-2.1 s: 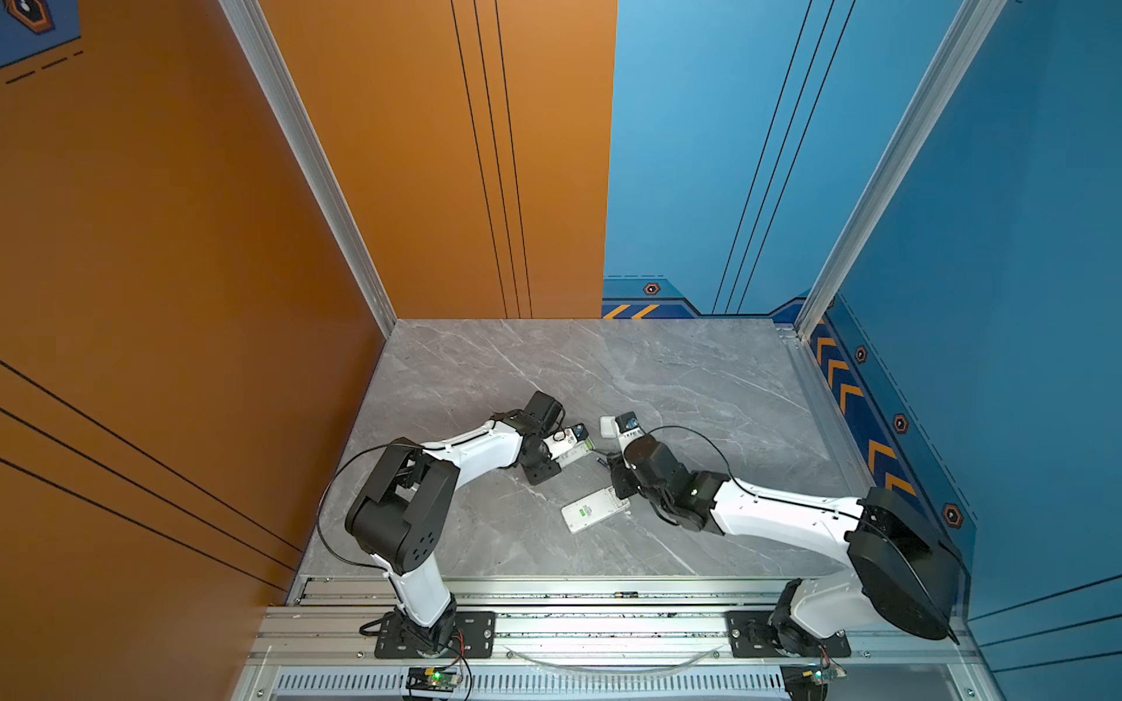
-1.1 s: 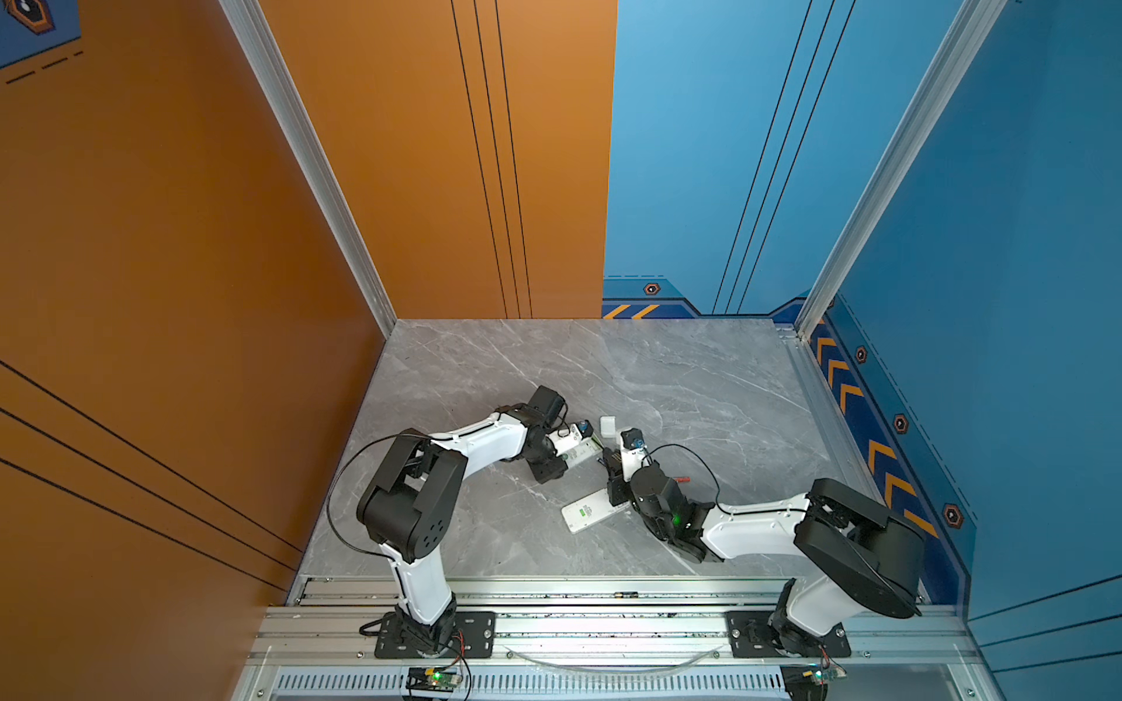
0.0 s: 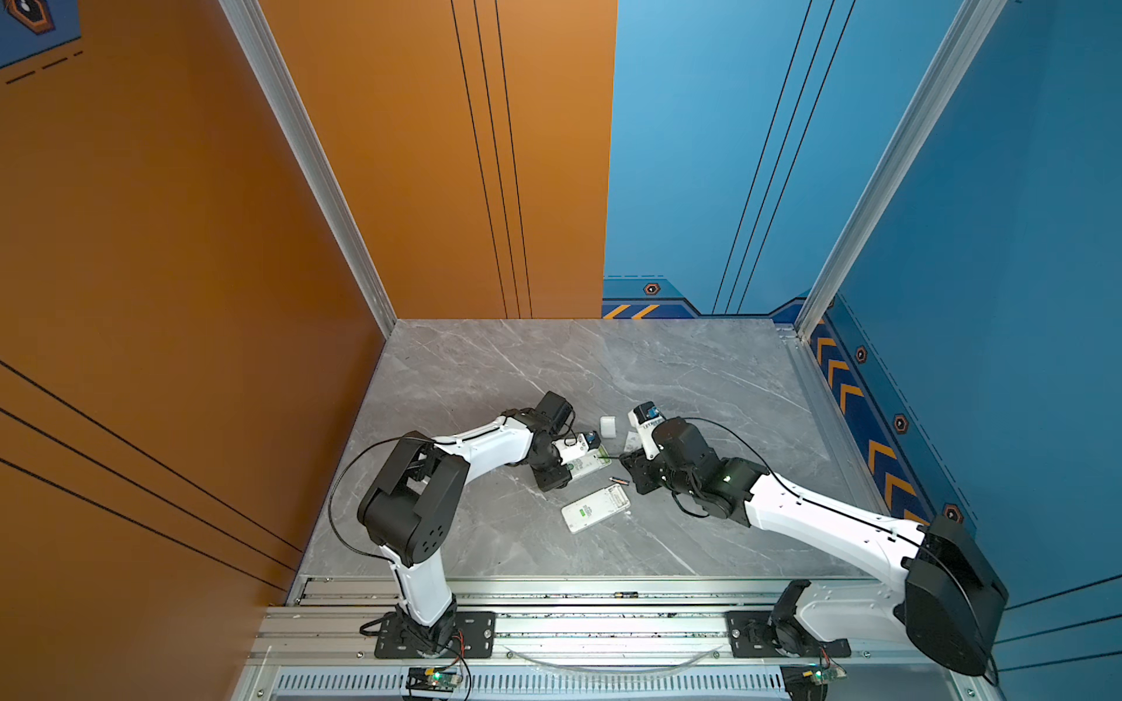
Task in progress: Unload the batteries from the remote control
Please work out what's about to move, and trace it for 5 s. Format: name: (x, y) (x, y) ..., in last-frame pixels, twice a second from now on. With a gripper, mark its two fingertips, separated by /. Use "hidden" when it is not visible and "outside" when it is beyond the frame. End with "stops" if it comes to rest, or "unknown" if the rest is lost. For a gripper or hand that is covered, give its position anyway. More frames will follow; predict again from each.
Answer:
black and yellow screwdriver: (633, 459) (638, 464) (636, 461) (634, 459) (633, 459) (633, 459) (626, 463) (619, 461) (619, 448) (648, 433) (680, 422)
green battery: (600, 457) (598, 457) (598, 457) (598, 457) (598, 457) (598, 457) (594, 456) (590, 442) (584, 433) (584, 433) hidden
robot's left gripper: (554, 465)/(562, 485) (550, 464)/(558, 485) (550, 464)/(558, 485) (550, 464)/(558, 485) (550, 464)/(558, 485) (550, 464)/(558, 485) (550, 464)/(558, 485) (550, 453)/(559, 473) (568, 491)/(569, 492) (544, 449)/(560, 469) (561, 458)/(596, 456)
robot's right gripper: (623, 460)/(632, 456) (629, 464)/(638, 460) (625, 460)/(634, 456) (624, 459)/(633, 455) (623, 460)/(633, 456) (624, 461)/(634, 457) (617, 466)/(627, 461) (615, 466)/(625, 462) (608, 450)/(618, 447) (631, 437)/(641, 435) (675, 421)/(685, 421)

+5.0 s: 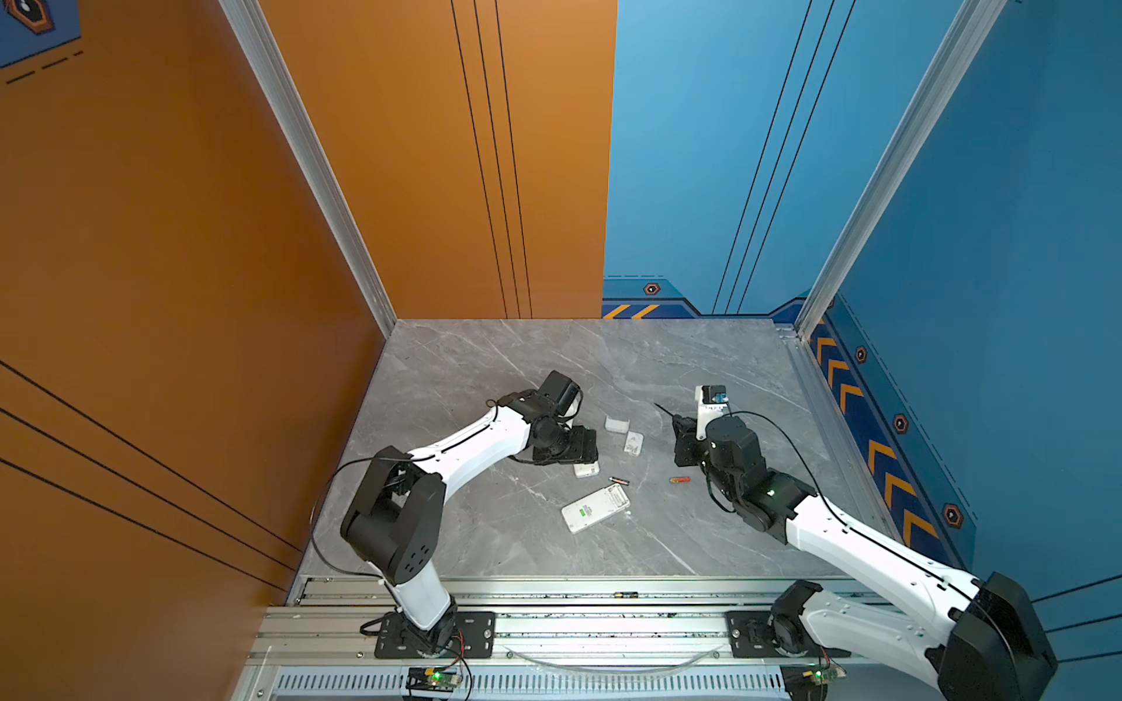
black and yellow screwdriver: (680, 422) (678, 424) (684, 415) (652, 436) (636, 454) stops
robot's left gripper: (561, 458)/(596, 456) (566, 458)/(603, 455) (572, 469)/(595, 470) (564, 473)/(585, 484) stops
robot's right gripper: (675, 421)/(686, 421) (673, 422)/(684, 421) (678, 414)/(688, 414) (648, 437)/(657, 435) (628, 460)/(637, 457) stops

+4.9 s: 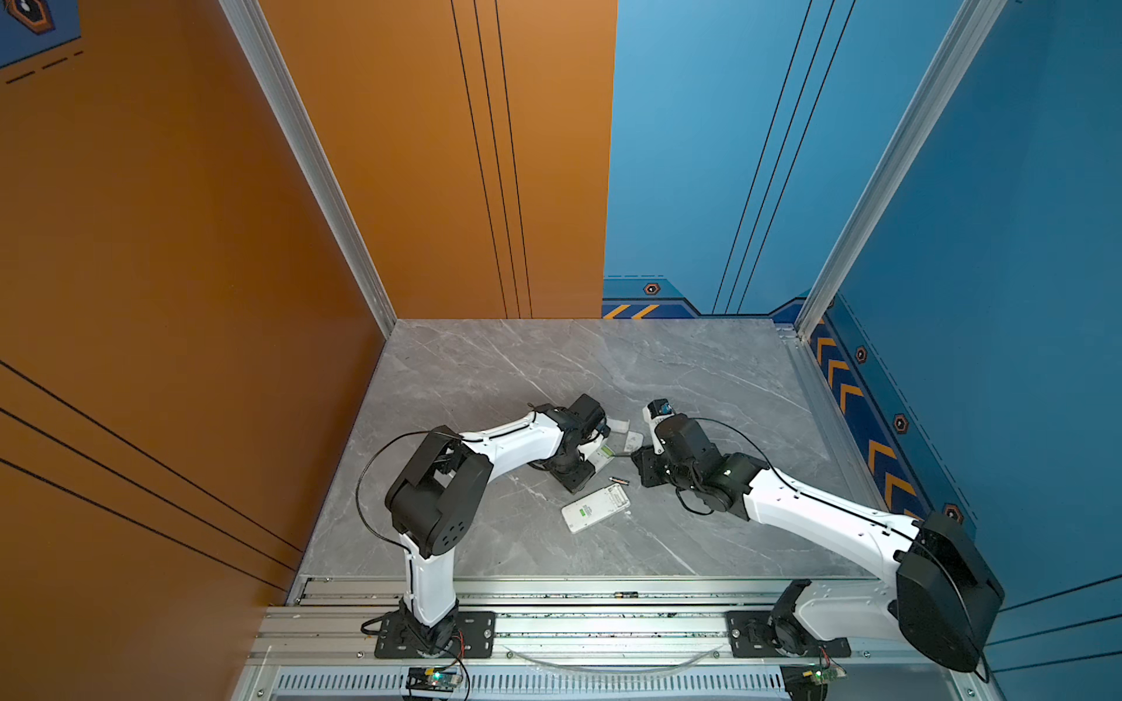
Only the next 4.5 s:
black and yellow screwdriver: (642, 456) (642, 456) (642, 455) (643, 450) (647, 434) (671, 425) (659, 437) stops
red battery: hidden hidden hidden hidden hidden (681, 477) (683, 469) (686, 458) stops
robot's left gripper: (564, 471)/(580, 487) (564, 472)/(581, 487) (565, 472)/(582, 487) (565, 471)/(581, 486) (564, 471)/(581, 486) (558, 445)/(590, 472) (519, 405)/(561, 412) (462, 434)/(502, 424) (420, 468)/(462, 455) (450, 424)/(489, 425)
robot's right gripper: (633, 456)/(643, 454) (633, 456)/(643, 454) (634, 456)/(643, 454) (637, 450)/(646, 449) (637, 434)/(647, 434) (676, 420)/(686, 422) (665, 429)/(690, 435) (730, 388)/(769, 405) (768, 449)/(812, 467) (748, 428)/(793, 439)

